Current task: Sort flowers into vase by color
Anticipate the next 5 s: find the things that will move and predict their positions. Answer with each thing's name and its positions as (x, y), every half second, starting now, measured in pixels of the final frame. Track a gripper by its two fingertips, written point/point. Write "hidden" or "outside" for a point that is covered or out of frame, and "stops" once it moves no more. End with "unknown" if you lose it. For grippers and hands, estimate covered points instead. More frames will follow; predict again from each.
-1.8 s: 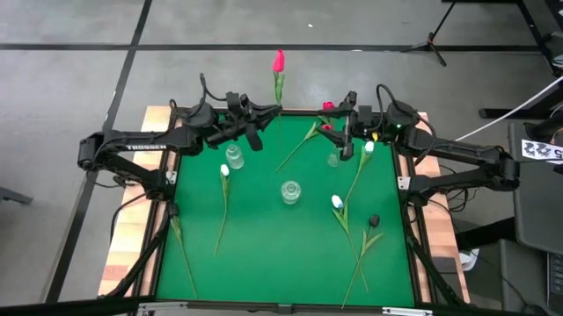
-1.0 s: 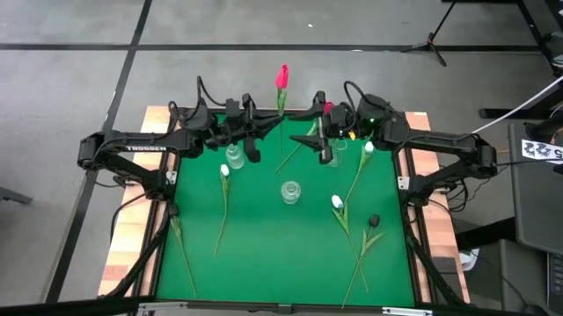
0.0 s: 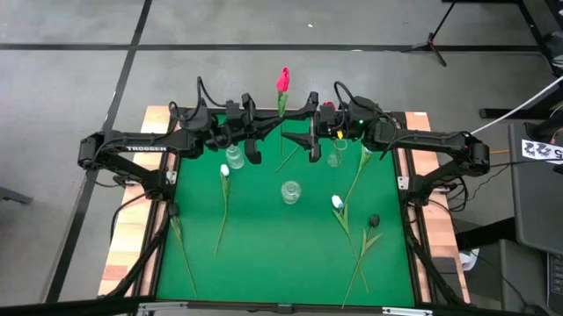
red tulip: (281, 107) (285, 110) (286, 115) (290, 119) (312, 112) (376, 103) (356, 117) (363, 121) (362, 120) (356, 122) (347, 126)
robot's left gripper: (283, 117)/(283, 118) (287, 120)/(287, 120) (288, 121)/(288, 121) (290, 127)/(290, 134) (273, 114)/(277, 130) (262, 111)/(267, 126) (262, 111)/(267, 126) (262, 114)/(267, 129) (262, 115)/(267, 129) (265, 116)/(270, 131) (268, 119)/(273, 133)
robot's right gripper: (281, 133)/(281, 117) (281, 134)/(281, 118) (281, 131)/(281, 128) (281, 133)/(281, 132) (290, 125)/(290, 125) (356, 107)/(357, 105) (344, 124)/(344, 123) (351, 128)/(352, 127) (352, 126)/(353, 125) (345, 127)/(345, 126) (339, 133)/(340, 132)

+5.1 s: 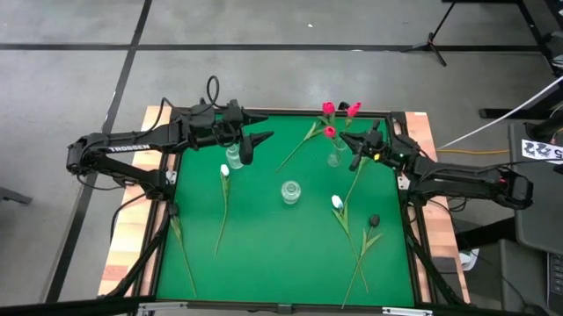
red tulip: (346, 127) (347, 134) (346, 144) stops
black tulip: (307, 139) (307, 139) (307, 139) (307, 139) (307, 139) (307, 139) (307, 139) (307, 139) (303, 134) (288, 108) (273, 82)
robot's left gripper: (268, 119)/(273, 133) (273, 122)/(279, 135) (281, 131)/(287, 143) (284, 134)/(292, 144) (292, 131)/(300, 139) (298, 136)/(306, 144) (297, 143)/(304, 152) (288, 145)/(295, 152) (291, 155)/(292, 155) (290, 149)/(290, 150) (280, 108)/(280, 108)
robot's right gripper: (340, 134)/(340, 133) (341, 138)/(342, 136) (339, 142)/(344, 133) (343, 140)/(349, 130) stops

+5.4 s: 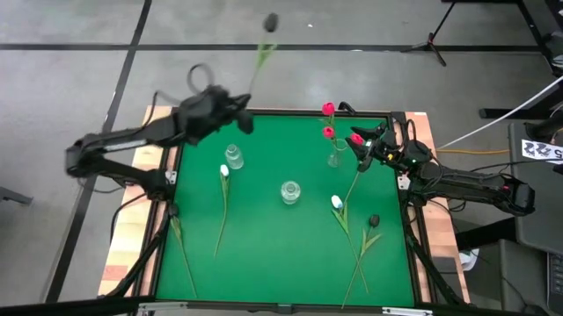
black tulip: (260, 61) (235, 87) (227, 98) (221, 102) (226, 104) (232, 108) (231, 113) (236, 115) (241, 119) (238, 132) (235, 144)
robot's left gripper: (249, 96)/(249, 96) (233, 121)/(233, 121) (223, 125)/(223, 125) (225, 127)/(225, 127) (230, 127)/(230, 127) (234, 129)/(234, 129) (232, 132)/(232, 132) (234, 134)/(234, 134) (238, 139)/(238, 139) (238, 139)/(239, 140) (237, 141)/(244, 148)

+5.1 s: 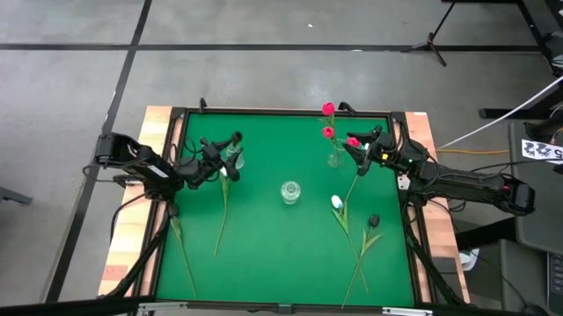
black tulip: (235, 147) (229, 140) (222, 143) stops
black tulip: (180, 242) (180, 242) (180, 242) (180, 242) (180, 242) (180, 242) (180, 242) (180, 242) (181, 242) (186, 242) (203, 218)
robot's left gripper: (236, 140)/(244, 148) (223, 132)/(234, 140) (216, 129)/(228, 138) (214, 137)/(224, 147) (207, 177)/(215, 184) (196, 216)/(206, 219) (180, 245)/(192, 246) (176, 250)/(187, 252) (178, 253)/(189, 254) (188, 257)/(193, 257) (202, 241)/(202, 241)

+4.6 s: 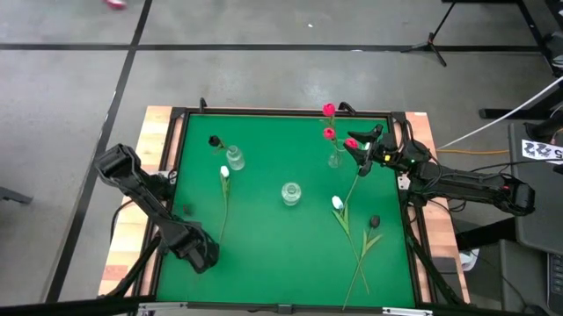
black tulip: (189, 241) (208, 210) (235, 200) (248, 189) (259, 176) (257, 141) (257, 152) (250, 163) (249, 164) (248, 166) (251, 158)
robot's left gripper: (191, 256)/(192, 256) (209, 232)/(209, 232) (232, 218)/(232, 218) (243, 207)/(243, 207) (252, 194)/(252, 194) (258, 155)/(258, 155) (259, 166)/(259, 166) (258, 168)/(258, 168) (259, 167)/(259, 167) (259, 166)/(259, 166) (254, 173)/(255, 177)
robot's right gripper: (343, 144)/(347, 133) (344, 144)/(347, 133) (348, 151)/(348, 138) (358, 154)/(355, 139) (364, 159)/(359, 142) (330, 182)/(328, 162) (264, 178)/(266, 158) (252, 178)/(255, 159) (252, 174)/(254, 155) (252, 170)/(252, 166) (251, 162)/(251, 161)

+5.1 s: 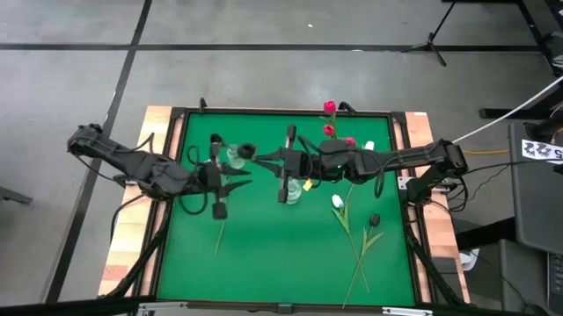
black tulip: (252, 157) (245, 154) (230, 143) (234, 125) (234, 125) (234, 124) (231, 128) (230, 132) (232, 140) (234, 147) (236, 148)
robot's left gripper: (251, 174)/(251, 181) (217, 170)/(216, 183) (208, 162)/(208, 173) (208, 162)/(208, 172) (208, 162)/(208, 172) (208, 162)/(208, 172) (208, 163)/(208, 173) (208, 163)/(208, 173) (208, 163)/(208, 173) (208, 163)/(208, 173) (210, 168)/(210, 177)
robot's right gripper: (251, 160)/(251, 160) (245, 157)/(245, 157) (231, 149)/(231, 149) (231, 128)/(231, 128) (231, 126)/(231, 126) (230, 125)/(230, 125) (229, 130)/(229, 129) (228, 134)/(228, 134) (228, 140)/(232, 135) (225, 145)/(231, 133) (232, 155)/(236, 141)

